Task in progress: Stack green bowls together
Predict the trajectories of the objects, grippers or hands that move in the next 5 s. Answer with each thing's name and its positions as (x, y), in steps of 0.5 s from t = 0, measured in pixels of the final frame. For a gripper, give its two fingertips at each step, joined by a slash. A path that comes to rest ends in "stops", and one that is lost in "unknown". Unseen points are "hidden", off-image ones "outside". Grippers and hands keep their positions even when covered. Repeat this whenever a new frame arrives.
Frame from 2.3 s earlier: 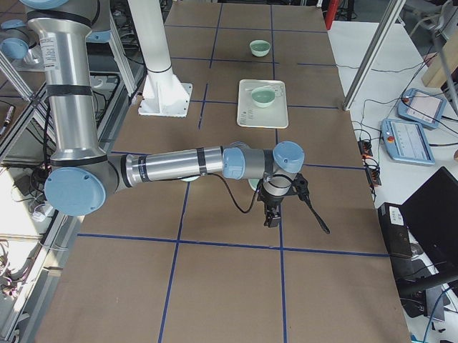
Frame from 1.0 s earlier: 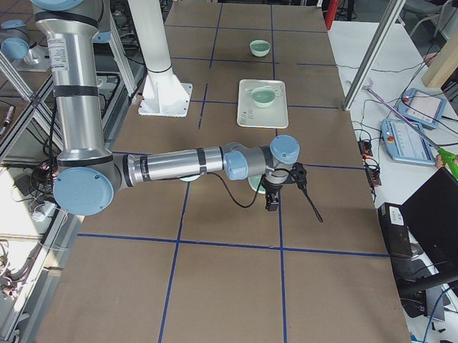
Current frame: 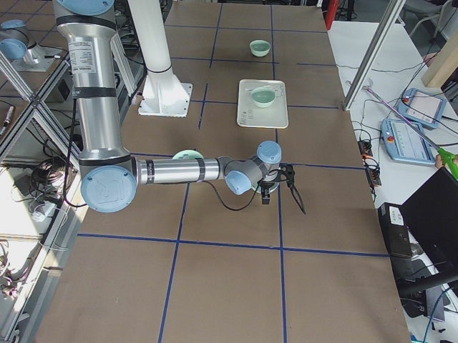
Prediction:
green bowl: (263, 182) (265, 178) (264, 140) (263, 102) (265, 89) (264, 92) stops
left gripper (near arm): (266, 204)/(266, 199) (264, 196)/(265, 191) (261, 156)/(262, 152) (258, 116)/(259, 113) (255, 99)/(257, 96) (255, 100)/(257, 97) (256, 101)/(258, 98) (258, 104)/(260, 99) (259, 113)/(261, 109) (261, 122)/(263, 118) (261, 128)/(263, 125)

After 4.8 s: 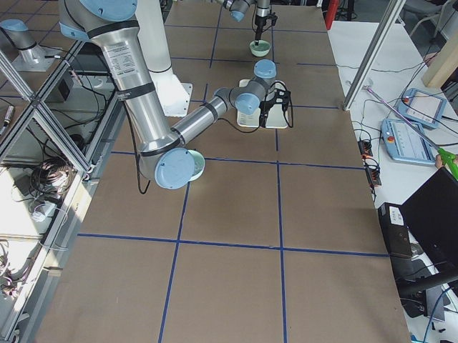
green bowl: (260, 48) (263, 56) (266, 64) (267, 72) (266, 80) (265, 87) (264, 90) hidden hidden (264, 90) (264, 90)
left gripper (near arm): (262, 127)/(263, 124) (261, 130)/(262, 126) (259, 133)/(261, 129) (258, 135)/(260, 131) (257, 137)/(259, 133) (257, 138)/(259, 134) (259, 140)/(261, 137) (266, 156)/(268, 153) (278, 203)/(281, 199) (288, 237)/(291, 233) (288, 232)/(291, 228)
right gripper (far arm): (257, 46)/(256, 43) (261, 53)/(260, 50) (264, 61)/(264, 58) (265, 68)/(265, 65) (264, 75)/(263, 72) (262, 82)/(262, 79) (265, 75)/(264, 72) (272, 56)/(271, 52) outside outside outside

